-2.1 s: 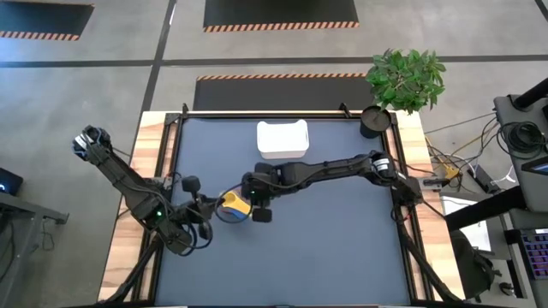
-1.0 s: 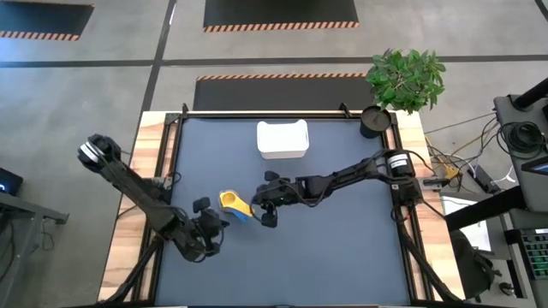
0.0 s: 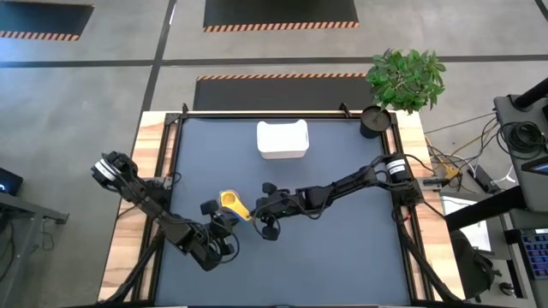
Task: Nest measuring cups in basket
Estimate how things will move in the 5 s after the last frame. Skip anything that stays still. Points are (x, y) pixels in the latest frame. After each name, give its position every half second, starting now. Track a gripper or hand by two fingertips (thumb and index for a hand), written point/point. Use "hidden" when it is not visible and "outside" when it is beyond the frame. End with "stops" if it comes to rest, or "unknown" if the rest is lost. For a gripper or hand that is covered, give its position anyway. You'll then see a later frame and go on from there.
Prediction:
stack of nested measuring cups, yellow on top: (234, 204) (234, 204) (234, 204) (234, 204) (234, 204) (234, 204) (234, 204) (235, 201) (234, 198) (234, 197) (246, 180)
robot's left gripper: (238, 220)/(238, 220) (238, 217)/(238, 217) (236, 224)/(236, 224) (225, 213)/(226, 218) (225, 203)/(226, 220) (226, 202)/(226, 217) (227, 199)/(226, 213) (227, 201)/(227, 210) (228, 204)/(228, 208) (228, 202)/(229, 206) (240, 195)/(241, 200)
robot's right gripper: (249, 215)/(249, 214) (249, 210)/(249, 210) (254, 207)/(254, 207) (257, 197)/(257, 196) (278, 176)/(278, 176) (297, 172)/(297, 172) stops

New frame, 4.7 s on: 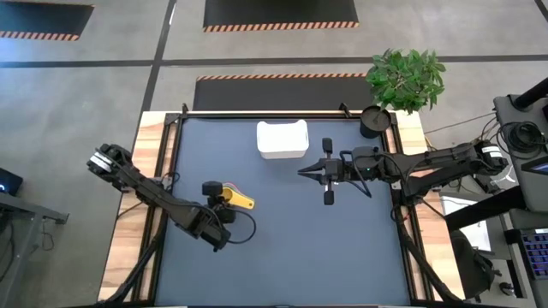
stack of nested measuring cups, yellow on top: (235, 196) (253, 169) (276, 141) (284, 129) (282, 130) (280, 133) (282, 137) (281, 139) (280, 139) stops
robot's left gripper: (229, 201)/(229, 205) (248, 178)/(248, 183) (272, 144)/(273, 149) (280, 133)/(282, 137) (277, 135)/(279, 139) (274, 138)/(276, 142) (278, 140)/(280, 143) (277, 142)/(278, 145) (276, 141)/(278, 146) (276, 139)/(278, 145) (277, 147)/(279, 155)

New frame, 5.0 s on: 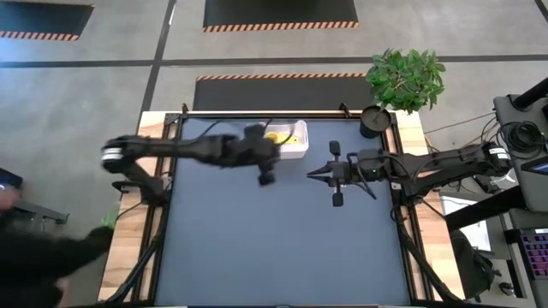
passerby's hand: (10, 189)/(17, 192) (76, 107)/(81, 112) (104, 55)/(108, 60) (111, 24)/(115, 29) (102, 14)/(107, 17) (94, 4)/(100, 6) outside outside (92, 8)/(93, 14) outside outside
robot's left gripper: (277, 147)/(279, 155) (247, 181)/(247, 188) (226, 179)/(226, 180) (219, 179)/(219, 179) (212, 176)/(212, 176) (214, 179)/(214, 179) stops
robot's right gripper: (307, 176)/(307, 176) (307, 173)/(307, 173) (319, 172)/(319, 172) (335, 174)/(335, 174) (343, 174)/(343, 174) (346, 177)/(346, 177) (342, 183)/(342, 183) (341, 171)/(341, 171) stops

